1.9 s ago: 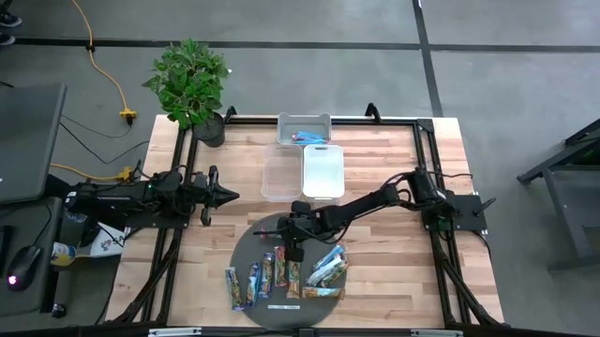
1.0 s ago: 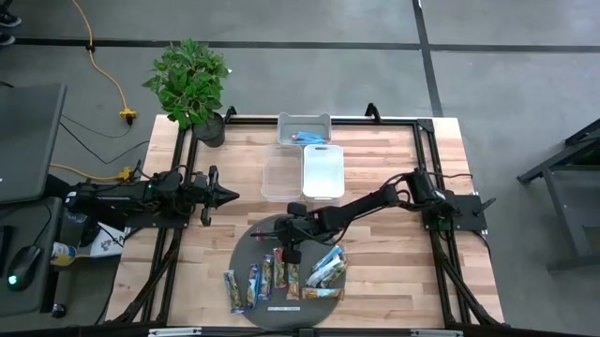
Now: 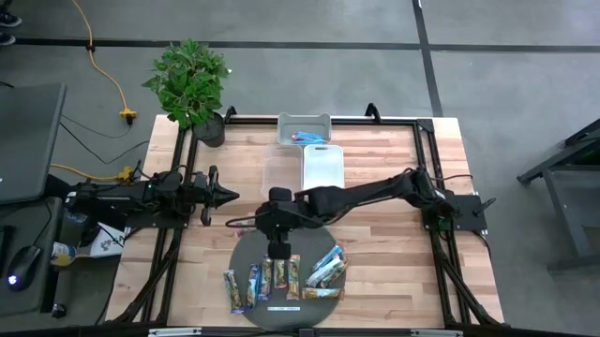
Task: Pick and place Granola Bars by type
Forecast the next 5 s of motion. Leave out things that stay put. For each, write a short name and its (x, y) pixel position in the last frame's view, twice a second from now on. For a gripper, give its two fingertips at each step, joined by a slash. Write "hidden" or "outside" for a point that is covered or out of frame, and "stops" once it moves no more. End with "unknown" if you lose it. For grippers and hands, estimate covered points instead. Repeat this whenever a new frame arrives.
red granola bar: (256, 232) (267, 217) (278, 194) (277, 176) (292, 110) (313, 70) (317, 79) (308, 95) (306, 108) (307, 120) (308, 132)
robot's right gripper: (263, 232)/(263, 226) (275, 217)/(276, 209) (285, 196)/(287, 189) (284, 181)/(286, 175) (296, 122)/(299, 115) (318, 80)/(321, 74) (319, 85)/(322, 81) (308, 99)/(310, 95) (300, 121)/(301, 116) (310, 134)/(311, 129) (312, 134)/(313, 130)

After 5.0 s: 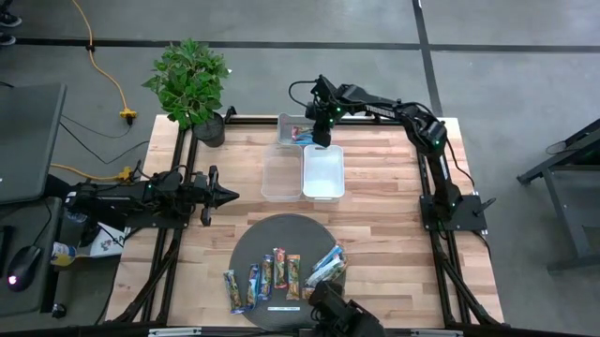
robot's right gripper: (312, 134)/(313, 130) (315, 137)/(316, 132) (307, 128)/(308, 121) (308, 131)/(309, 119) (316, 167)/(316, 154) (325, 223)/(321, 210) (338, 261)/(333, 248) (331, 274)/(326, 261) (328, 273)/(323, 260) stops

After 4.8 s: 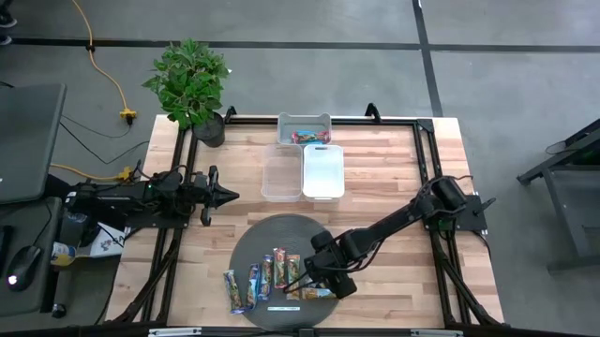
white granola bar: (324, 271) hidden hidden hidden hidden hidden (300, 267) (277, 261) (264, 255) (260, 230) (267, 183)
robot's right gripper: (328, 278)/(322, 265) (328, 278)/(323, 268) (329, 278)/(324, 269) (327, 276)/(324, 269) (325, 276)/(323, 270) (325, 274)/(323, 271) (307, 265)/(307, 263) (279, 260)/(279, 258) (270, 253)/(270, 252) (263, 231)/(263, 230) (273, 178)/(273, 178)

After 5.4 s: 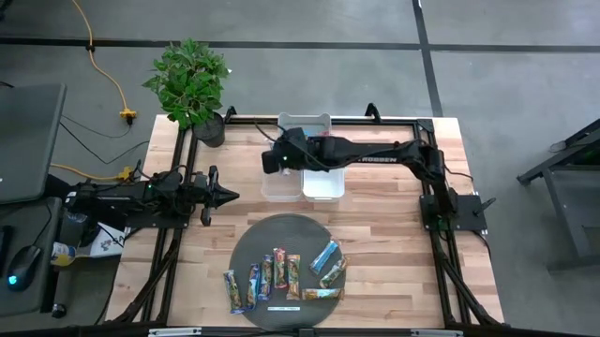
white granola bar: (281, 161) (286, 172) (284, 169) (283, 169) stops
robot's right gripper: (280, 156)/(280, 156) (286, 171)/(286, 171) (286, 170)/(286, 170) (286, 170)/(286, 170) (283, 170)/(288, 171) (273, 165)/(282, 161) (295, 203)/(296, 192) (325, 237)/(318, 226) (328, 252)/(320, 242) (328, 262)/(319, 252) (326, 263)/(318, 254)

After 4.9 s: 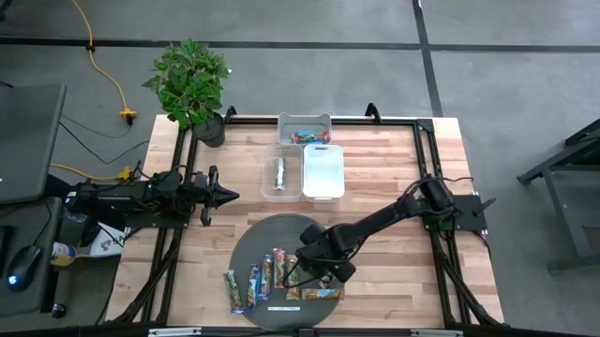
light blue granola bar: hidden hidden hidden hidden (282, 248) (264, 230) (267, 185) (279, 161) (284, 166) (287, 170) (289, 171)
robot's right gripper: (326, 263)/(318, 254) (325, 262)/(320, 254) (324, 260)/(322, 256) (316, 254)/(315, 252) (276, 254)/(276, 252) (258, 234)/(257, 233) (253, 182)/(254, 181) (280, 150)/(282, 150) (278, 164)/(280, 164) (287, 165)/(290, 165) (287, 166)/(293, 166)

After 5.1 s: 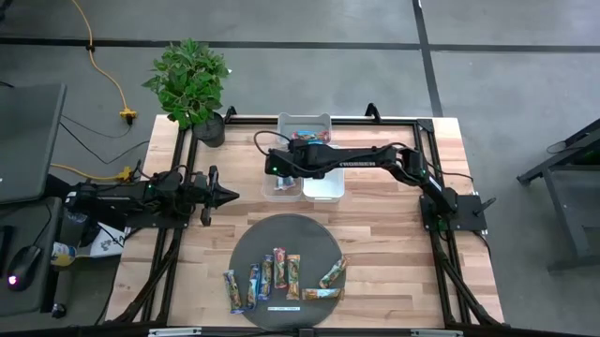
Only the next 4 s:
robot's right gripper: (286, 166)/(293, 166) (276, 171)/(284, 169) (275, 183)/(281, 178) (280, 191)/(284, 184) (310, 219)/(309, 210) (326, 246)/(318, 235) (333, 264)/(323, 248) (346, 272)/(337, 257) (340, 281)/(331, 266)

